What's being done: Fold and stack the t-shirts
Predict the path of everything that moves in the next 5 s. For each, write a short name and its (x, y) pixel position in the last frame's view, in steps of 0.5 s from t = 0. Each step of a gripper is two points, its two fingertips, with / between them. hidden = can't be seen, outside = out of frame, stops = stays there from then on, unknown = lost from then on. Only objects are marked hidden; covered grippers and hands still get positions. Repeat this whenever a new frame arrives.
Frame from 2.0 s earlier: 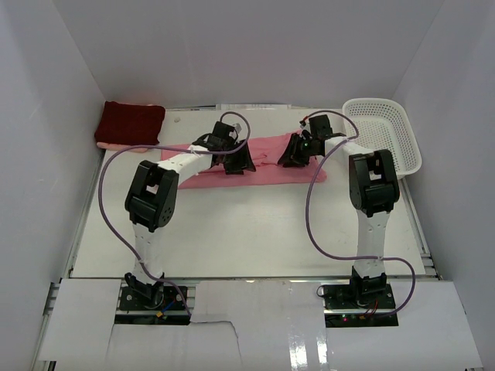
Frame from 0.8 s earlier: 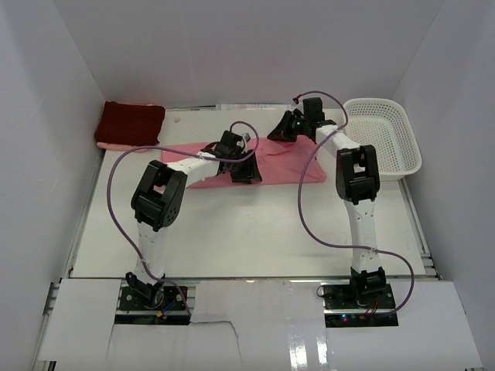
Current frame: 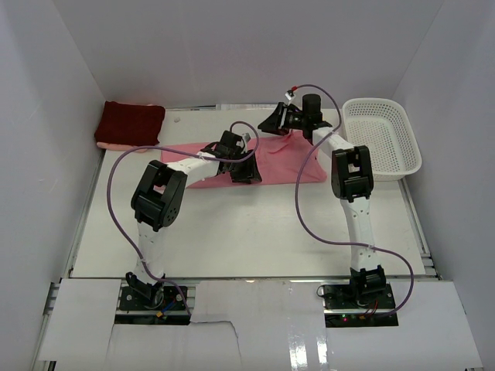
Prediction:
pink t-shirt: (247, 162) (247, 162) (247, 162) (247, 162) (247, 162) (247, 163) (251, 179) (255, 195) (254, 199) stops
robot's left gripper: (250, 182)/(262, 180) (250, 182)/(262, 180) (250, 182)/(262, 180) (250, 182)/(261, 180) (249, 182)/(261, 180) (250, 183)/(262, 182) (254, 197)/(267, 196) (256, 227)/(270, 226) (249, 207)/(266, 206) (249, 178)/(265, 181) (252, 181)/(264, 186)
robot's right gripper: (259, 126)/(263, 128) (274, 132)/(281, 132) (279, 146)/(288, 147) (283, 157)/(294, 157) (296, 174)/(308, 174) (300, 179)/(313, 178) (305, 191)/(319, 189) (314, 212)/(330, 210) (319, 214)/(336, 212) (298, 181)/(313, 181) (293, 168)/(304, 170)

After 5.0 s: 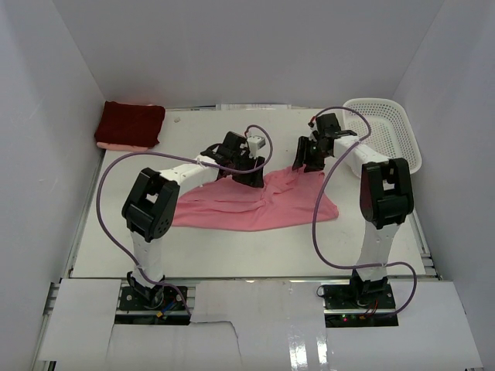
robot's left gripper: (252, 181)/(264, 186) (261, 175)/(270, 181) (264, 176)/(272, 183) (269, 179)/(275, 186) (272, 177)/(272, 177) (268, 175)/(274, 181) (269, 177)/(276, 183) (270, 178)/(276, 183) (271, 179)/(276, 183) (273, 183)/(273, 184) (270, 182)/(271, 182)
robot's right gripper: (293, 168)/(304, 170) (289, 165)/(297, 167) (289, 164)/(296, 166) (292, 165)/(293, 165) stops

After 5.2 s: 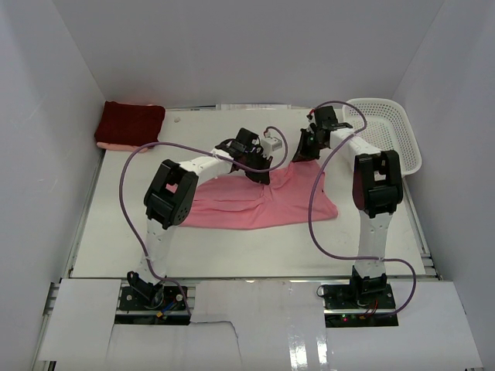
pink t-shirt: (251, 198) (247, 193) (247, 192) (246, 192) (244, 191) (240, 187) (236, 179) (242, 186) (251, 191) stops
robot's left gripper: (269, 182)/(269, 182) (260, 173)/(261, 173) (258, 169)/(265, 173) (249, 162)/(259, 166) (200, 153)/(213, 154) (194, 180)/(206, 181) (193, 185)/(204, 185) (197, 205)/(208, 203) (223, 257)/(235, 256) (237, 248)/(250, 247) (235, 155)/(246, 153)
robot's right gripper: (294, 160)/(294, 160) (289, 156)/(297, 159) (292, 158)/(302, 160) (297, 187)/(307, 188) (305, 199)/(305, 199) (300, 184)/(301, 184) (300, 162)/(300, 162) (300, 144)/(301, 145) (296, 138)/(297, 139) (288, 126)/(292, 129) (286, 153)/(292, 155)

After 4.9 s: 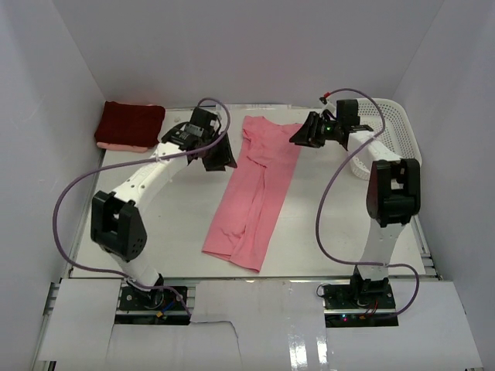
robot's left gripper: (225, 169)/(237, 166) (252, 142)/(262, 142) (261, 141)/(271, 142) (258, 147)/(267, 146) (225, 139)/(234, 137) (229, 140)/(237, 138) (248, 121)/(248, 121) (270, 141)/(270, 141) (261, 145)/(261, 145) (246, 140)/(246, 140) (238, 138)/(238, 138)
robot's right gripper: (289, 140)/(295, 142) (270, 202)/(276, 203) (267, 226)/(269, 226) (266, 229)/(266, 229) (267, 233)/(268, 233) (273, 234)/(273, 234) (273, 234)/(273, 234) (273, 234)/(273, 234) (277, 237)/(277, 237) (285, 235)/(285, 235) (283, 223)/(286, 223)

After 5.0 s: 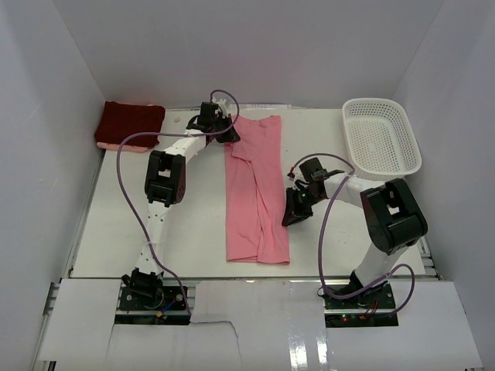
robot's left gripper: (238, 138)/(238, 138) (241, 135)/(242, 135) (242, 117)/(245, 117) (246, 133)/(248, 133) (241, 138)/(243, 138) (236, 140)/(237, 140) (229, 138)/(231, 138) (217, 137)/(218, 137) (222, 133)/(227, 132) (223, 151)/(235, 145) (230, 157)/(239, 151)
robot's right gripper: (283, 224)/(285, 224) (266, 179)/(275, 180) (262, 146)/(263, 146) (268, 140)/(268, 141) stops

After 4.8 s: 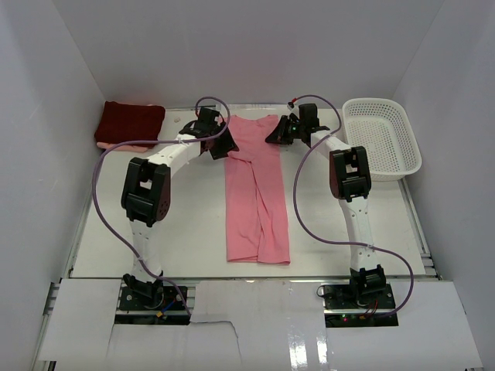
robot's left gripper: (227, 155)/(239, 149) (229, 160)/(238, 155) (228, 159)/(237, 153) (230, 157)/(235, 153) (230, 154)/(235, 152) (232, 156)/(232, 156) (231, 159)/(231, 159) (228, 171)/(233, 168) (216, 167)/(229, 160) (204, 162)/(218, 157) (219, 205)/(231, 201)
robot's right gripper: (267, 139)/(267, 139) (267, 139)/(267, 139) (267, 139)/(267, 140) (267, 139)/(267, 140) (267, 140)/(267, 140) (267, 140)/(267, 140) (267, 140)/(267, 140) (267, 140)/(267, 140) (268, 143)/(269, 143) (272, 142)/(274, 142) (270, 207)/(273, 207)

